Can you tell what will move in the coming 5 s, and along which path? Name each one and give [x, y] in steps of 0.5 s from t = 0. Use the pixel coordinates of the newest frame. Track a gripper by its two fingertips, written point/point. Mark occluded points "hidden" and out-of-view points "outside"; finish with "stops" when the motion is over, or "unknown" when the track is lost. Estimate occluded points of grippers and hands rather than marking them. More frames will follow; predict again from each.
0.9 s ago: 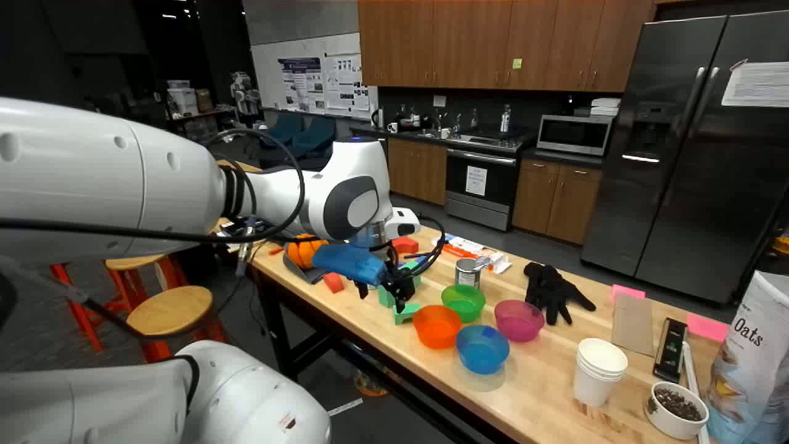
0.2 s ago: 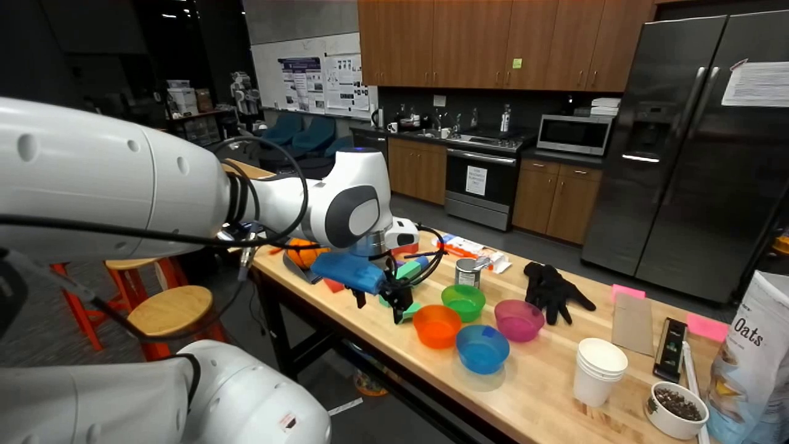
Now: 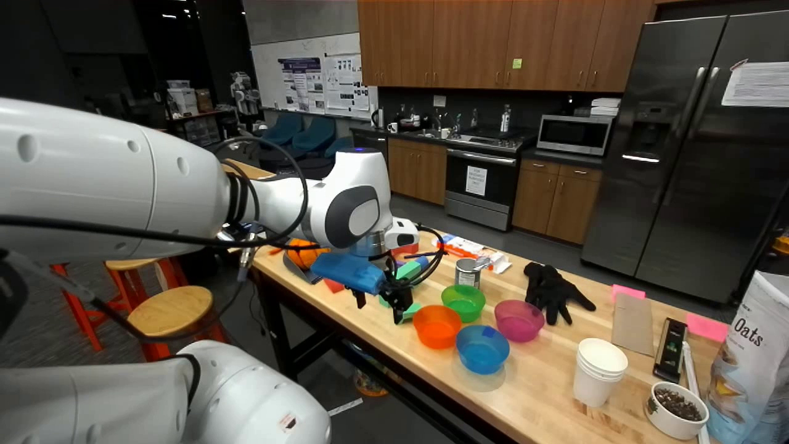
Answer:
gripper: [397, 321]/[364, 307] [397, 321]/[364, 307] [398, 317]/[365, 304] [396, 292]/[363, 280] [393, 241]/[360, 231] [388, 280]/[355, 267] [394, 322]/[360, 312] [395, 323]/[361, 313] [394, 325]/[359, 316] [391, 358]/[356, 360] [396, 386]/[361, 401]

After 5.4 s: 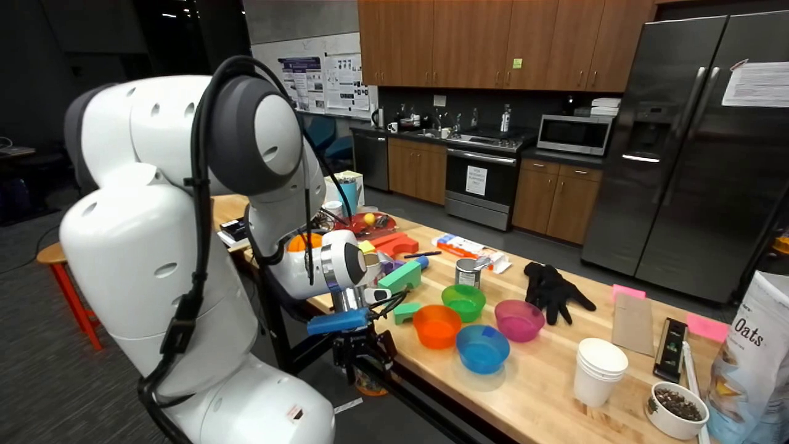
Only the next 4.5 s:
gripper: [387, 380]/[354, 382] [378, 351]/[349, 346] [380, 343]/[353, 343] [381, 343]/[354, 347] [380, 344]/[352, 351] [394, 346]/[363, 357] [418, 350]/[389, 366] [436, 353]/[410, 378] [435, 361]/[411, 390] [427, 364]/[408, 399]

